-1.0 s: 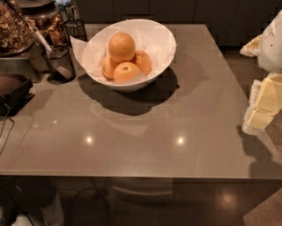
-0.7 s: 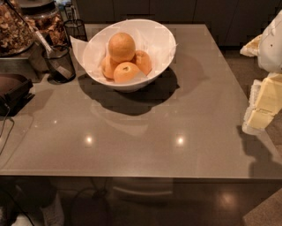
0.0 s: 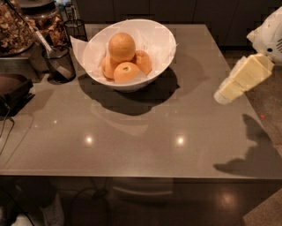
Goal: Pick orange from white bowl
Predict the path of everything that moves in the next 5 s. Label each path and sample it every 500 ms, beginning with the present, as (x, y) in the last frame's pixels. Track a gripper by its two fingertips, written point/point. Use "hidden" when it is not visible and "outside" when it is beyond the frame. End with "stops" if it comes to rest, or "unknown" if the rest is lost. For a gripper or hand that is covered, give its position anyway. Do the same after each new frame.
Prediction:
robot gripper: (219, 99)/(248, 37) (203, 83)/(234, 30) (191, 86)/(222, 34) (179, 81)/(208, 31) (162, 75)/(190, 27) (148, 70)/(177, 24) (146, 70)/(175, 23) (135, 67)/(161, 19) (126, 63)/(149, 16) (123, 61)/(144, 16) (121, 60)/(140, 18)

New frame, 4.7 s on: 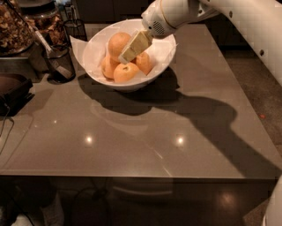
orange: (122, 47) (122, 47) (122, 47) (122, 47) (122, 47) (122, 47) (122, 46) (123, 46) (123, 45) (116, 32) (115, 31)
robot gripper: (122, 60)/(142, 15) (120, 60)/(138, 19) (118, 61)/(135, 22) (118, 63)/(133, 26) (116, 64)/(130, 29) (115, 61)/(128, 33) (115, 60)/(128, 34) (115, 60)/(128, 33) (115, 59)/(128, 33) (109, 46)/(121, 19) (107, 45)/(120, 19)

